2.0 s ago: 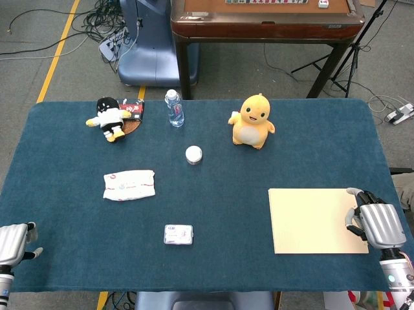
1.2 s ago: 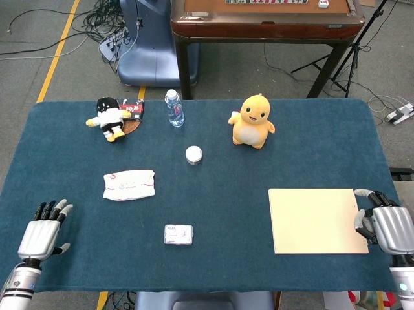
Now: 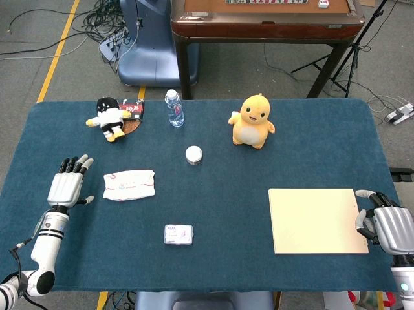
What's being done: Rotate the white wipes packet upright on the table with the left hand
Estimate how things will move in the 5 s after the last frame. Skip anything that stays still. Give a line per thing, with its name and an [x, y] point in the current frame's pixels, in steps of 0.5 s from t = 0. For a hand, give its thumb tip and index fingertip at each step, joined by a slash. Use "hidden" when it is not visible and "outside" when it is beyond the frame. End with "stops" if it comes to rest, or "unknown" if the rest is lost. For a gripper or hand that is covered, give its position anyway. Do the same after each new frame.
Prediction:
white wipes packet: [129, 185] [129, 185] [129, 185] [130, 185] [135, 184] [149, 181] [151, 181] [151, 181] [151, 181] [155, 181] [163, 183]
left robot hand: [92, 197]/[92, 160] [90, 190]/[88, 153] [92, 189]/[91, 153] [99, 190]/[98, 154] [112, 193]/[113, 157] [130, 198]/[134, 161] [126, 192]/[128, 155] [125, 183]/[123, 146] [128, 180]/[128, 143] [136, 185]/[138, 148] [150, 194]/[154, 157]

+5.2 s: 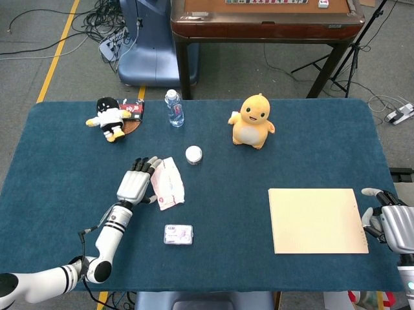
white wipes packet: [167, 183] [169, 183] [169, 183] [169, 183] [169, 183] [172, 184] [182, 186] [191, 186] stops
left robot hand: [156, 197]/[160, 161] [155, 198]/[160, 160] [140, 189]/[142, 156] [137, 185]/[139, 166] [143, 187]/[146, 168] [148, 190]/[152, 171] [158, 194]/[162, 175] [167, 198]/[172, 180] [167, 196]/[173, 176] [179, 199]/[188, 176] [193, 203]/[204, 182]
right robot hand: [371, 209]/[362, 191] [373, 208]/[364, 191] [371, 208]/[362, 191] [371, 207]/[363, 191] [373, 207]/[365, 190] [375, 207]/[366, 189] [376, 207]/[367, 189] [378, 206]/[369, 189] [376, 206]/[367, 189] [378, 206]/[368, 189] [380, 205]/[371, 188]

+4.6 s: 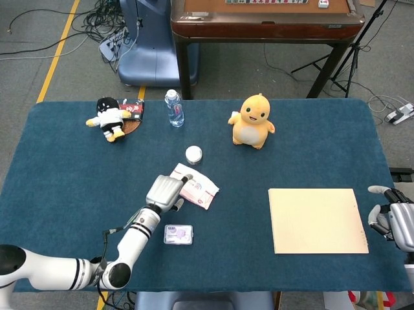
white wipes packet: [193, 186] [193, 186] [193, 186] [193, 186] [191, 186] [187, 186] [184, 188] [183, 190] stops
left robot hand: [182, 200]/[191, 177] [195, 203]/[208, 183] [199, 211]/[210, 194] [193, 214]/[204, 197] [183, 215]/[194, 198] [175, 216]/[186, 198] [171, 218]/[181, 201] [169, 221]/[180, 203] [166, 220]/[177, 203] [166, 215]/[176, 198] [137, 220]/[148, 195]

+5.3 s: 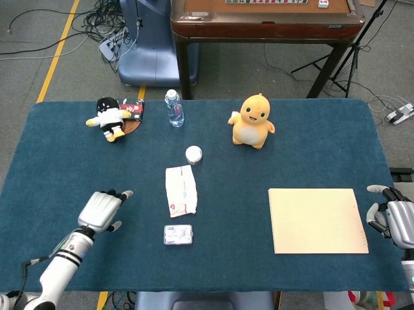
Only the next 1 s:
left robot hand: [120, 223]/[132, 193] [74, 240]/[79, 210] [52, 249]/[52, 219]
right robot hand: [376, 204]/[368, 189] [367, 205]/[359, 190] [371, 207]/[363, 191]

